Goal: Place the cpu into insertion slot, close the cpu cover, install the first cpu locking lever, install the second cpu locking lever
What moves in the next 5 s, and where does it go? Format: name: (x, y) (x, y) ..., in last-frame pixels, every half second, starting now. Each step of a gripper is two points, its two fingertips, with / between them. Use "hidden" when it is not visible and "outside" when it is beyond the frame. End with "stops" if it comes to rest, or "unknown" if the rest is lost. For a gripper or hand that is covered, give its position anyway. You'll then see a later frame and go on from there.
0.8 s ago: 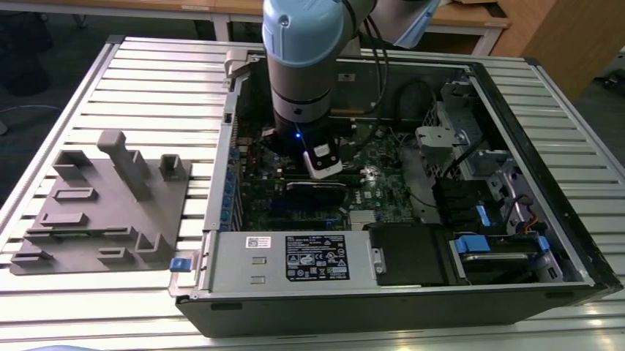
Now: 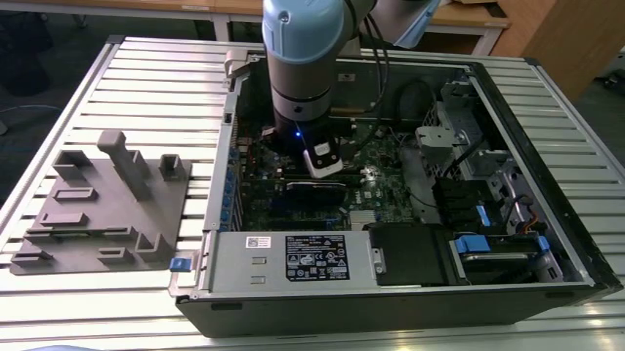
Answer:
gripper: (301, 164)/(301, 164) (301, 161)/(301, 161) (302, 155)/(301, 155) (302, 153)/(302, 153) (306, 153)/(306, 153) (316, 154)/(316, 154) (322, 153)/(322, 153) (325, 151)/(325, 151) (327, 148)/(327, 148) stops

